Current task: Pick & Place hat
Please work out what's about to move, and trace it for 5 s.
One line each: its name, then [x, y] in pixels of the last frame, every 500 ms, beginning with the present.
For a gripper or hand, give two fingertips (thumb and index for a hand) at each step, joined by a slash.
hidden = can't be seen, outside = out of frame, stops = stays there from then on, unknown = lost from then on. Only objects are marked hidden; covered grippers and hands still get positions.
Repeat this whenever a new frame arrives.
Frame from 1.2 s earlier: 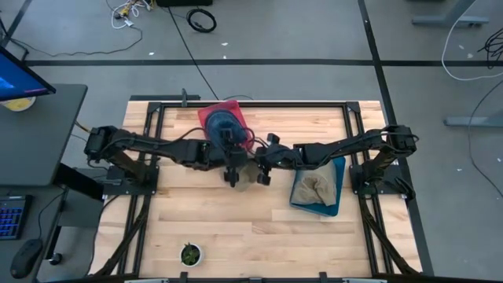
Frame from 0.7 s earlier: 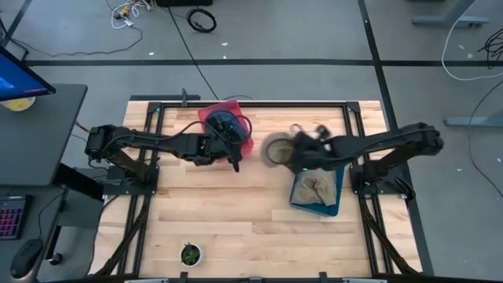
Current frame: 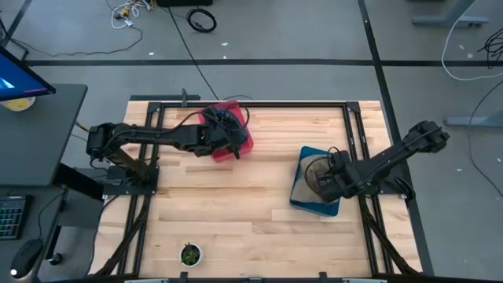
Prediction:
beige cloth hat: [316, 176] [316, 187] [324, 191] [324, 191] [319, 193] [309, 190] [304, 172] [299, 167] stops
beige cloth hat: [314, 185] [310, 193] [313, 197] [313, 197] [310, 197] [300, 195] [298, 177] [292, 173] stops
blue plastic bin: [317, 182] [314, 189] [316, 193] [316, 193] [314, 193] [304, 190] [301, 172] [296, 168] stops
black computer mouse: [26, 258] [27, 257] [27, 255] [13, 256] [18, 256] stops
human hand: outside [2, 253]/[16, 251] [4, 260]/[23, 242] [0, 259]/[7, 243] [0, 257]/[12, 244] [0, 258]/[13, 244] stops
robot's left gripper: [228, 115]/[234, 124] [225, 111]/[231, 119] [225, 110]/[231, 118] [225, 110]/[231, 118] [223, 111]/[229, 119] [223, 111]/[229, 119] [223, 111]/[229, 119] [228, 121]/[232, 131] [208, 119]/[214, 128] [205, 129]/[209, 138] [195, 139]/[198, 149]
robot's right gripper: [336, 171]/[338, 170] [329, 190]/[334, 187] [329, 194]/[337, 189] [336, 187]/[340, 185] [324, 203]/[324, 203] [322, 196]/[322, 196] [319, 173]/[319, 173] [310, 160]/[310, 160] [307, 139]/[307, 138] [315, 145]/[315, 144] [324, 143]/[324, 143]

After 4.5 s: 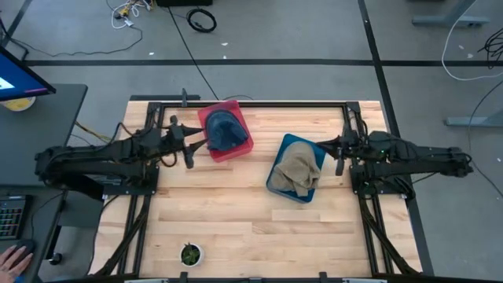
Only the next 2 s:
robot's left gripper: [205, 129]/[209, 138] [195, 139]/[198, 149] [196, 145]/[198, 155] stops

